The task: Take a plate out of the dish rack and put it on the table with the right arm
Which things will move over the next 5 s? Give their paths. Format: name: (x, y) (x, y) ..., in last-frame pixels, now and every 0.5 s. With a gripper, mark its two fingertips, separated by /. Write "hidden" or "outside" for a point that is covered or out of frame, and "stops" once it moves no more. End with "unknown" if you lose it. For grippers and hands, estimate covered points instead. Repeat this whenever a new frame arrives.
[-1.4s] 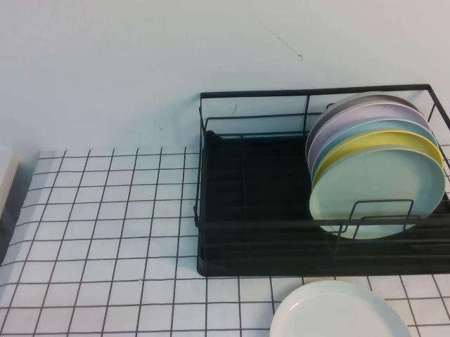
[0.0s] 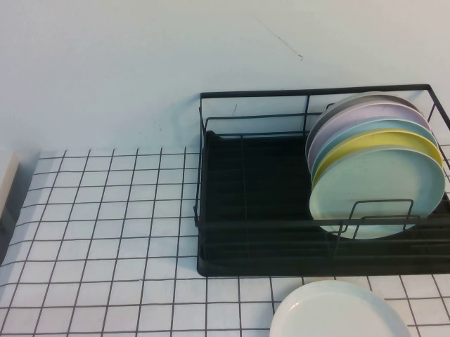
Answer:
mint green plate: (378, 192) (378, 192) (378, 192) (378, 192) (378, 192) (378, 192) (378, 189) (379, 177) (380, 165) (413, 164) (379, 257)
black robot gripper: outside outside outside outside outside outside (419, 163)/(426, 133) (419, 147)/(424, 129) (418, 131)/(423, 125) outside outside

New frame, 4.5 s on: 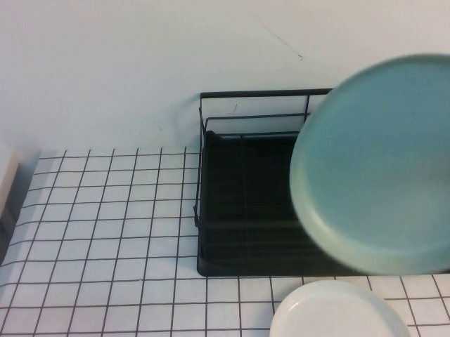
mint green plate: (413, 164) (379, 257) (355, 319) (349, 328) (341, 336) stops
black robot gripper: outside outside (401, 303)/(406, 309) (401, 303)/(406, 310) (430, 253)/(436, 265) outside outside outside outside outside outside

